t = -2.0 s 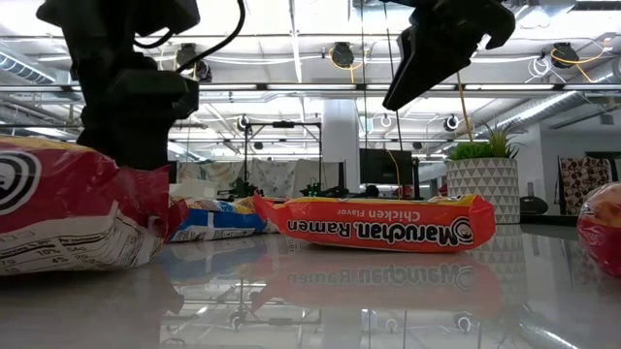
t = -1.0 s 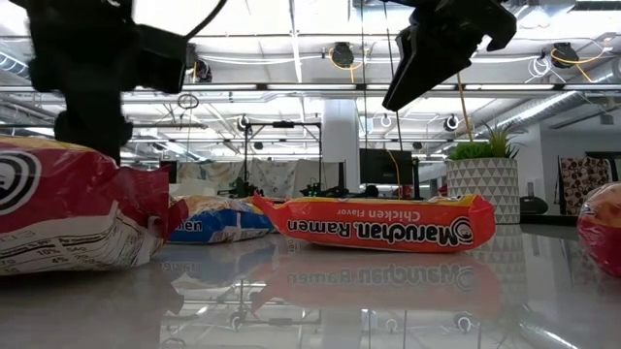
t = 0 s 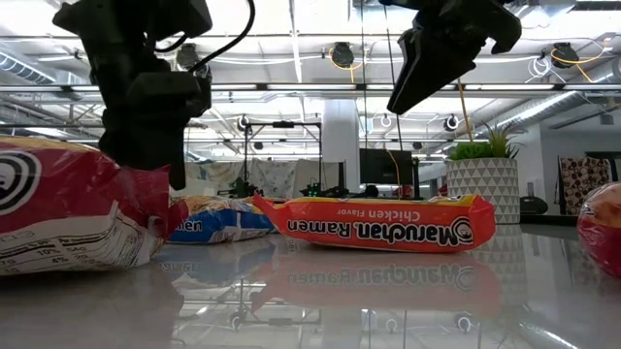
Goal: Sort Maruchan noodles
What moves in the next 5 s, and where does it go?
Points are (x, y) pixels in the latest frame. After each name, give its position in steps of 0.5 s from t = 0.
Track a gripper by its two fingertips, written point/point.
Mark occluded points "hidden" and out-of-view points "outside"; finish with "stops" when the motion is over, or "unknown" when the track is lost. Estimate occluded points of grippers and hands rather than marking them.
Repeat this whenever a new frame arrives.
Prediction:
robot's left gripper: (161, 198)/(180, 189) (149, 211)/(167, 204) (169, 204)/(177, 195) (171, 201)/(181, 195) (152, 204)/(162, 200) (163, 205)/(175, 200) (167, 210)/(179, 203) (167, 210)/(178, 205) (157, 222)/(169, 218) (168, 219)/(177, 212) (178, 208)/(178, 208)

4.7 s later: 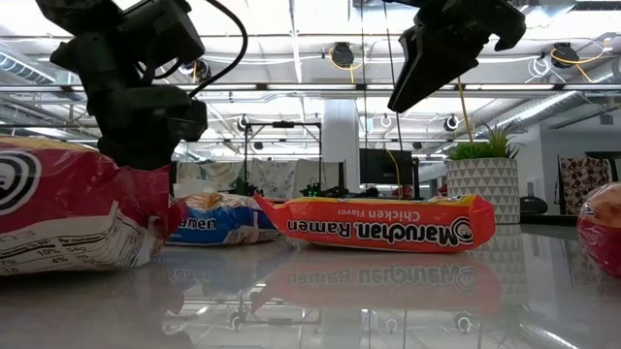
blue soy sauce ramen packet: (204, 218) (208, 206) (201, 185) (198, 169) (201, 159) (207, 157) (208, 160) (239, 130) (318, 37) hidden hidden
robot's left gripper: (166, 218)/(169, 214) (194, 181)/(194, 181) (192, 117)/(192, 117) (192, 107)/(192, 107) (196, 86)/(196, 86) (198, 84)/(198, 84) (207, 82)/(206, 78) (219, 66)/(213, 38) (192, 67)/(188, 39) (188, 67)/(183, 39) (187, 71)/(183, 44)
robot's right gripper: (394, 105)/(391, 105) (393, 105)/(389, 105) (335, 42)/(335, 56) (252, 80)/(263, 108) (224, 93)/(232, 132) (233, 100)/(237, 133) (237, 124)/(239, 132) (259, 102)/(260, 111) outside outside outside

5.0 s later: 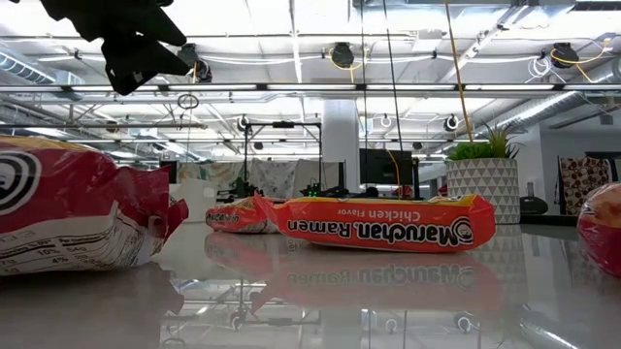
robot's left gripper: (187, 71)/(183, 44) (187, 72)/(183, 45) (187, 72)/(183, 45) (188, 73)/(184, 46) (191, 75)/(188, 50) (193, 81)/(190, 57) (195, 77)/(192, 52) (196, 76)/(193, 52) (196, 76)/(192, 52) (196, 76)/(192, 52) (200, 78)/(196, 55)
robot's right gripper: outside outside outside outside outside outside outside outside outside outside/(438, 18) (471, 87)/(462, 110)

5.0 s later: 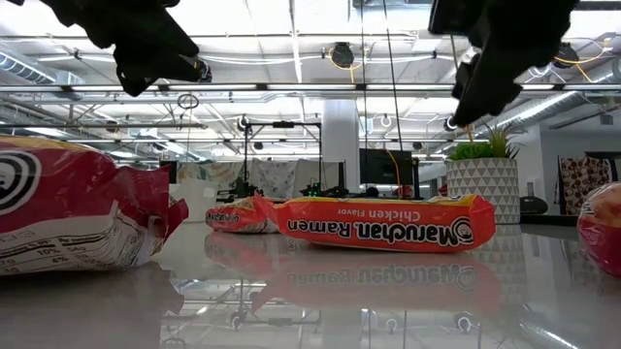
orange chicken ramen packet: (379, 223) (379, 223) (379, 223) (378, 223) (376, 223) (374, 223) (362, 223) (343, 223) (330, 224) (340, 151) (356, 60)
robot's left gripper: (200, 78)/(196, 55) (203, 79)/(200, 57) (203, 79)/(200, 57) (202, 79)/(200, 57) (202, 79)/(200, 57) (202, 79)/(200, 57) (203, 79)/(201, 57) (203, 79)/(200, 57) (203, 79)/(201, 57) (202, 79)/(201, 57) (220, 57)/(221, 33)
robot's right gripper: (471, 87)/(462, 110) (463, 137)/(451, 155) (461, 142)/(446, 157) (468, 187)/(443, 200) (467, 201)/(443, 208) (478, 218)/(453, 224) (460, 240)/(437, 243) (439, 250)/(422, 252) (427, 241)/(426, 241) (392, 140)/(392, 140) (389, 24)/(389, 24)

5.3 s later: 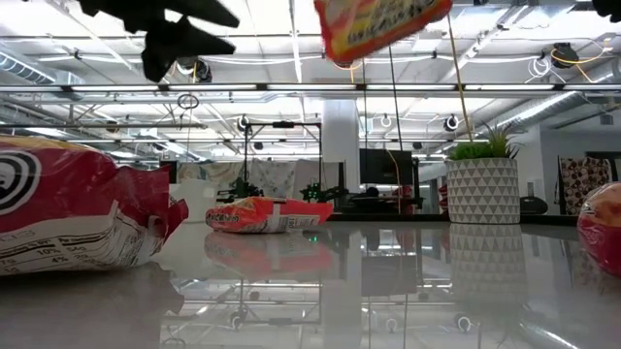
robot's left gripper: (234, 51)/(238, 27) (298, 15)/outside outside outside outside outside outside outside outside outside outside

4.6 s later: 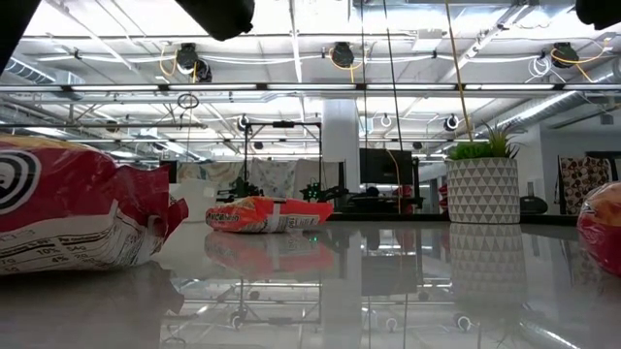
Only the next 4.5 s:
orange chicken ramen packet: hidden hidden (303, 6) (293, 16) (277, 34) (270, 44) (276, 42) (282, 33) (287, 22) (304, 4)
robot's left gripper: outside outside outside (268, 22)/(267, 3) (241, 50)/(240, 33) (242, 54)/(240, 38) (246, 55)/(246, 39) (256, 44)/(256, 27) (263, 30)/(267, 7) outside
robot's right gripper: outside outside outside/(419, 6) (350, 24)/(350, 36) (336, 3)/(334, 28) (311, 6)/(311, 32) (294, 10)/(296, 34) (287, 16)/(288, 35) (289, 9)/(290, 27) outside

